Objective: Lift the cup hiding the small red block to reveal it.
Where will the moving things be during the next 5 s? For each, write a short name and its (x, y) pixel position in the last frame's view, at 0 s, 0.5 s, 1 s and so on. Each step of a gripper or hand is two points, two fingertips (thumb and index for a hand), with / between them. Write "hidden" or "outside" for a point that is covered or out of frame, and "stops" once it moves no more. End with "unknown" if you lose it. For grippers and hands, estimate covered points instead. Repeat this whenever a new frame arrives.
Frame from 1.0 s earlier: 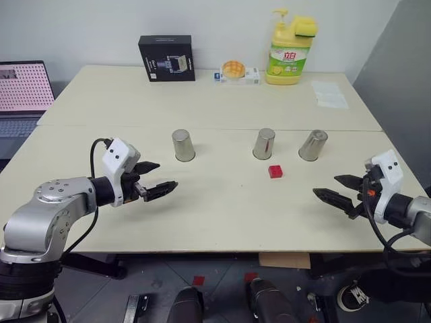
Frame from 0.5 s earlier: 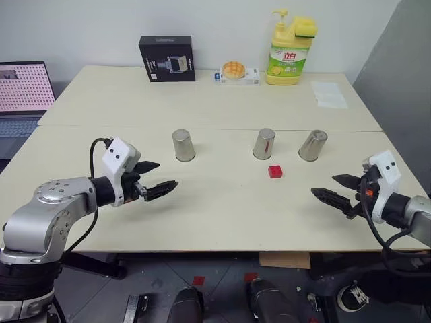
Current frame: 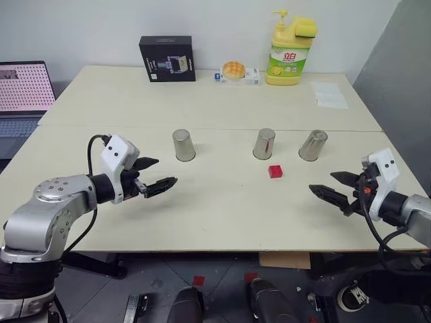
steel cup: (264, 144) (264, 144) (268, 140) (271, 135) (239, 146) (187, 137) (186, 142) (190, 141) (194, 140) (190, 137) (177, 132)
steel cup: (183, 145) (183, 145) (183, 145) (183, 145) (212, 143) (248, 141) (246, 139) (251, 139) (253, 139) stops
left gripper: (159, 160)/(178, 179) (160, 161)/(178, 180) (160, 163)/(178, 181) (160, 164)/(178, 182) (160, 163)/(177, 182) (159, 163)/(177, 182) (153, 165)/(171, 183) (165, 157)/(187, 170) (178, 144)/(203, 149) (179, 137)/(203, 139) (167, 130)/(189, 132)
right gripper: (330, 174)/(309, 186) (329, 174)/(308, 186) (328, 173)/(307, 185) (327, 172)/(306, 184) (326, 172)/(305, 184) (324, 172)/(303, 185) (320, 172)/(300, 184) (265, 161)/(252, 187) (265, 153)/(248, 177) (264, 153)/(245, 175) (261, 152)/(241, 174)
hand on the left: outside outside outside (281, 140)/(259, 142) (248, 150)/(227, 147) (194, 143)/(176, 131) (204, 137)/(187, 123) (343, 112)/(339, 107) (414, 153)/(409, 149) outside outside
hand on the right: outside outside outside outside (340, 122)/(334, 132) (256, 135)/(239, 142) (255, 137)/(234, 145) (421, 100)/(418, 108) outside outside outside

